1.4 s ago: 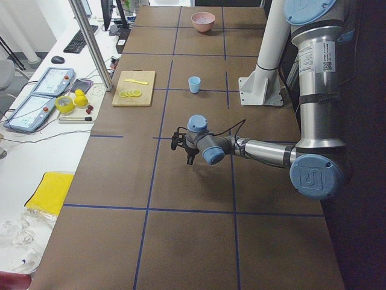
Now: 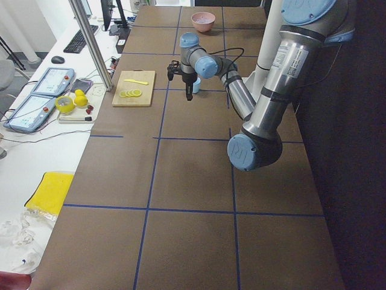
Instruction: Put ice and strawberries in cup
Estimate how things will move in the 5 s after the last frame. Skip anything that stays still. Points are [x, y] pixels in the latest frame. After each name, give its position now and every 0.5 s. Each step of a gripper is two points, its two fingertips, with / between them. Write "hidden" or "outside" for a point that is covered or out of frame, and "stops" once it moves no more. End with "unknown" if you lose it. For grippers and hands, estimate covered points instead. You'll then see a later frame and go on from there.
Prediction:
robot's left gripper: [190, 100]/[190, 96] [192, 85]/[191, 82] [194, 76]/[193, 73] [195, 76]/[193, 70] [193, 81]/[193, 72] [181, 103]/[185, 93] [159, 142]/[169, 128] [158, 184]/[166, 165] [172, 204]/[176, 182] [176, 209]/[179, 187] [179, 210]/[182, 188]

